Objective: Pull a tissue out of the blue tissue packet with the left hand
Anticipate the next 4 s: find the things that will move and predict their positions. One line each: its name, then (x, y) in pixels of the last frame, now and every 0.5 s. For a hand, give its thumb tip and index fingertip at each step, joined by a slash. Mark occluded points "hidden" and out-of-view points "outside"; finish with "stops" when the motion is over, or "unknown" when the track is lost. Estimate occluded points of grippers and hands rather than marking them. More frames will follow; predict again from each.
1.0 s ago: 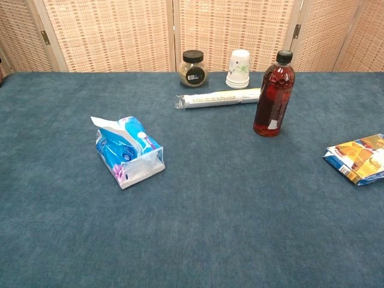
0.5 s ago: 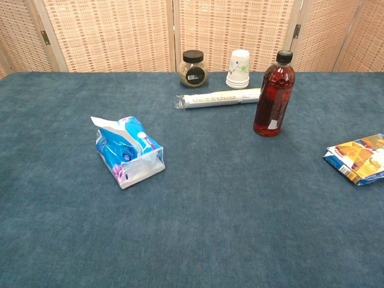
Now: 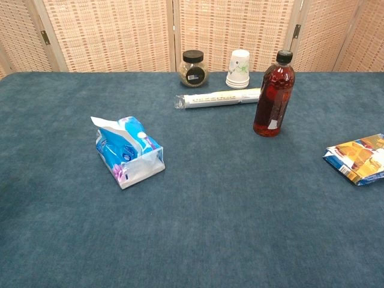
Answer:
blue tissue packet: (129, 153) (129, 153) (129, 153) (129, 153) (129, 153) (128, 158) (128, 163) stops
white tissue: (123, 137) (123, 137) (123, 137) (123, 137) (125, 136) (114, 114) (97, 72) (42, 100) (15, 172)
left robot hand: outside (61, 142)/(89, 94) (99, 148)/(125, 111) (118, 144)/(133, 128) (121, 133)/(125, 128) (99, 89)/(104, 85) (59, 15)/(66, 18) outside outside

